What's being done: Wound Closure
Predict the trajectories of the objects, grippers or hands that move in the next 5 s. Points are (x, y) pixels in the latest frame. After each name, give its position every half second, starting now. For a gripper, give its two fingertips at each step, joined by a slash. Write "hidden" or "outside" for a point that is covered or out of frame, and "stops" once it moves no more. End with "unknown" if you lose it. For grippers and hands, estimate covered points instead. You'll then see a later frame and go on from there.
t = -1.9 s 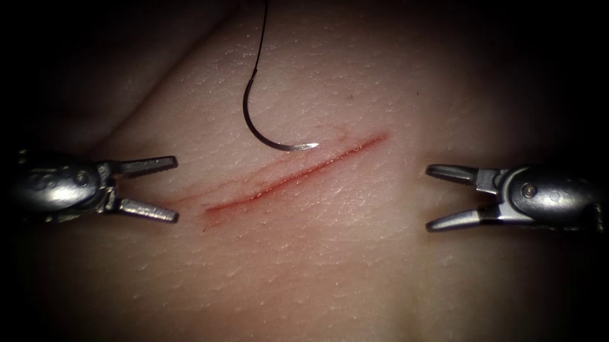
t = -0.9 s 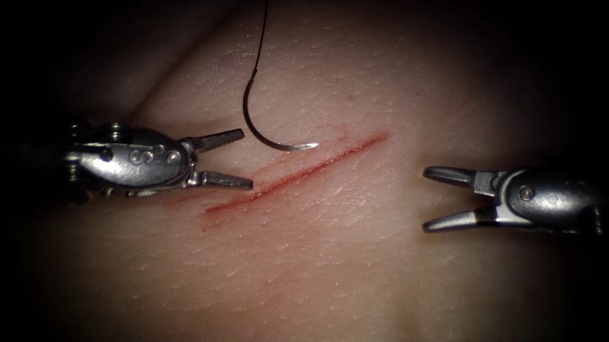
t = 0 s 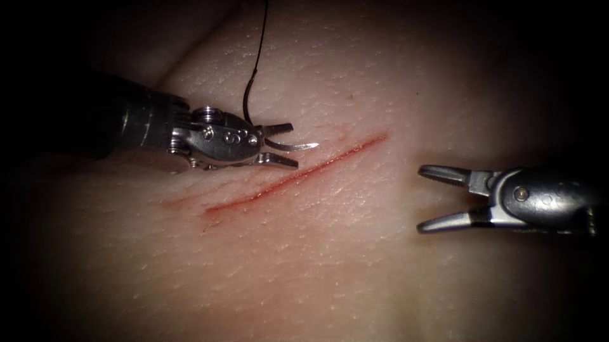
curved suture needle: (262, 125) (262, 125) (259, 125) (256, 125) (243, 121) (261, 135) (266, 143) (271, 151) (276, 154) stops
black suture thread: (263, 34) (263, 34) (261, 33) (259, 32) (245, 26) (270, 28) (280, 31) (285, 34) stops
left gripper: (292, 126)/(298, 165) (293, 123)/(296, 160) (296, 133)/(297, 159) (298, 143)/(299, 158) (285, 142)/(285, 155) (298, 163)/(296, 180) (297, 190)/(295, 207) (296, 210)/(294, 227) (298, 219)/(296, 237) (302, 221)/(300, 239) (304, 222)/(302, 242)
right gripper: (419, 170)/(418, 228) (420, 170)/(418, 233) (415, 170)/(413, 231) (411, 170)/(409, 228) (408, 155)/(402, 219) (405, 121)/(393, 180) (380, 101)/(375, 150) (321, 88)/(325, 132) (283, 89)/(291, 131) (260, 98)/(267, 139) (247, 107)/(254, 147)

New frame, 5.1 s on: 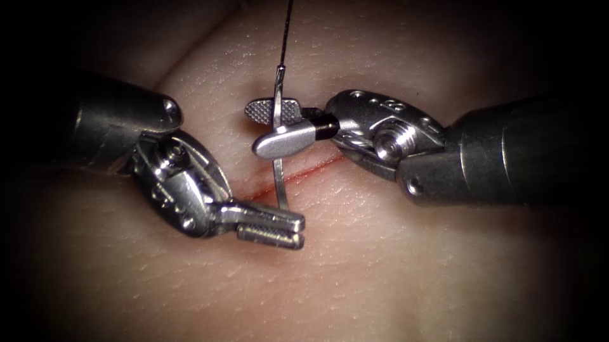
curved suture needle: (280, 155) (267, 158) (286, 162) (284, 181) (271, 182) (251, 139) (247, 143) (227, 142) (227, 140) (226, 144) (226, 158)
black suture thread: (286, 33) (275, 34) (298, 37) (300, 55) (295, 69) (276, 50) (274, 66) (252, 87) (250, 105) (241, 112) (236, 136)
left gripper: (304, 222)/(303, 242) (296, 224)/(295, 243) (257, 188)/(248, 288) (240, 212)/(238, 248) (235, 214)/(237, 223) (241, 225)/(244, 235) (246, 209)/(249, 219) (247, 222)/(249, 232) (249, 226)/(251, 235) stops
right gripper: (245, 109)/(252, 149) (234, 123)/(236, 139) (254, 117)/(257, 131) (247, 130)/(251, 148) (234, 128)/(238, 148) (227, 85)/(227, 101) (222, 94)/(223, 111) (200, 103)/(202, 120) (202, 101)/(204, 118) (200, 110)/(203, 126) (198, 129)/(202, 145)

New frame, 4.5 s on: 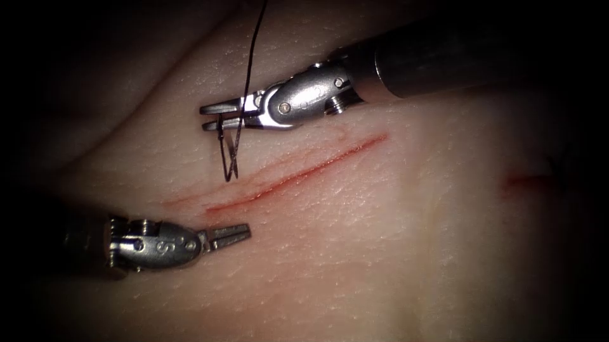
curved suture needle: (226, 144) (226, 158) (226, 171) (233, 185) (238, 197) (242, 203) (245, 191) (244, 171) (240, 160) (232, 152) (229, 151)
black suture thread: (241, 112) (236, 136) (230, 160) (241, 186) (252, 190) (258, 188) (276, 175) (292, 145) (296, 108) (289, 70) (284, 48)
left gripper: (247, 227)/(250, 236) (245, 227)/(248, 235) (243, 226)/(245, 235) (234, 227)/(236, 235) (222, 225)/(223, 234) (228, 226)/(230, 234) (243, 229)/(245, 237) (251, 228)/(253, 236) (254, 231)/(256, 240) (251, 234)/(254, 242) (249, 236)/(252, 244)
right gripper: (200, 110)/(203, 126) (198, 129)/(202, 145) (197, 148)/(201, 163) (207, 166)/(211, 180) (214, 181)/(217, 195) (219, 190)/(222, 204) (224, 175)/(227, 189) (222, 150)/(224, 166) (217, 138)/(219, 154) (210, 125)/(211, 141) (204, 116)/(206, 131)

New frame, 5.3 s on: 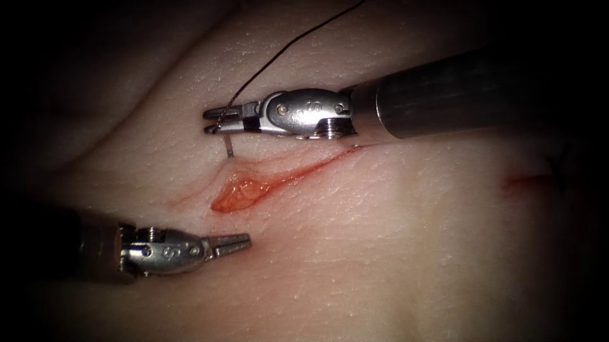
curved suture needle: (229, 152) (229, 149) (226, 148) (225, 155) (226, 161) (227, 172) (233, 191) (236, 202) (234, 192) (236, 200) (238, 203)
black suture thread: (283, 49) (281, 42) (238, 12) (224, 7) (224, 4) (233, 10) (238, 26) (241, 37) (242, 29) (255, 42) (258, 48)
left gripper: (248, 237)/(250, 245) (247, 237)/(250, 246) (247, 238)/(250, 248) (245, 241)/(247, 251) (245, 244)/(247, 253) (245, 246)/(247, 255) (245, 246)/(247, 255) (245, 246)/(247, 255) (245, 246)/(246, 255) (240, 247)/(241, 256) (235, 248)/(237, 256)
right gripper: (203, 114)/(205, 129) (205, 107)/(205, 122) (199, 102)/(198, 115) (196, 114)/(196, 125) (197, 123)/(198, 134) (198, 139)/(199, 149) (204, 160)/(205, 170) (209, 166)/(212, 186) (201, 143)/(202, 158) (205, 157)/(206, 168) (222, 145)/(224, 168)

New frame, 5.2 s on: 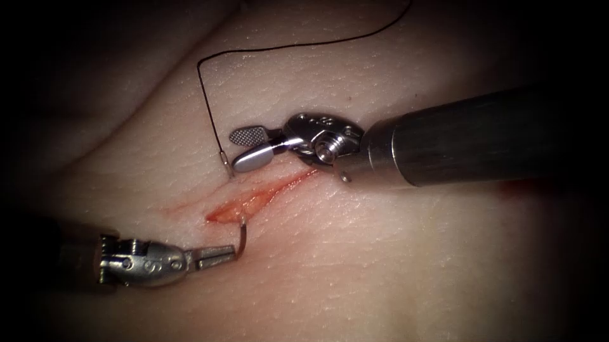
curved suture needle: (239, 203) (241, 201) (241, 201) (242, 201) (246, 211) (249, 235) (241, 235) (226, 144) (245, 164) (264, 183) (270, 189)
black suture thread: (258, 49) (258, 48) (258, 48) (259, 50) (268, 61) (284, 69) (255, 81) (199, 88) (209, 108) (220, 129) (222, 133)
left gripper: (233, 248)/(235, 256) (235, 235)/(241, 258) (243, 222)/(254, 257) (257, 218)/(264, 247) (262, 234)/(265, 251) (262, 263)/(262, 280) (246, 264)/(246, 287) (238, 175)/(243, 198) (265, 197)/(268, 217) (291, 219)/(294, 236) (298, 226)/(301, 242)
right gripper: (229, 137)/(232, 166) (237, 134)/(241, 165) (238, 137)/(241, 166) (238, 145)/(240, 169) (242, 151)/(244, 170) (246, 154)/(248, 171) (257, 158)/(258, 174) (268, 162)/(269, 179) (275, 165)/(279, 184) (282, 168)/(288, 190) (269, 165)/(274, 186)

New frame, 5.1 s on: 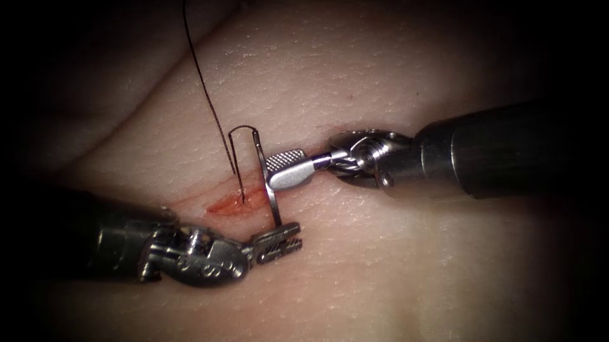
curved suture needle: (270, 190) (272, 193) (275, 193) (274, 195) (273, 198) (271, 198) (265, 188) (256, 178) (244, 174) (238, 179) (240, 185)
left gripper: (299, 227)/(302, 243) (301, 230)/(303, 246) (300, 229)/(303, 246) (283, 224)/(286, 238) (267, 219)/(269, 230) (254, 213)/(255, 220) (252, 204)/(253, 208) (247, 203)/(245, 210) (243, 203)/(238, 221) (237, 197)/(234, 222) (241, 200)/(233, 223)
right gripper: (265, 163)/(270, 184) (248, 166)/(250, 185) (249, 165)/(249, 174) (246, 160)/(247, 170) (243, 154)/(245, 167) (240, 147)/(241, 162) (234, 135)/(236, 153) (228, 124)/(229, 143) (220, 119)/(221, 138) (215, 129)/(216, 147) (217, 140)/(218, 158)

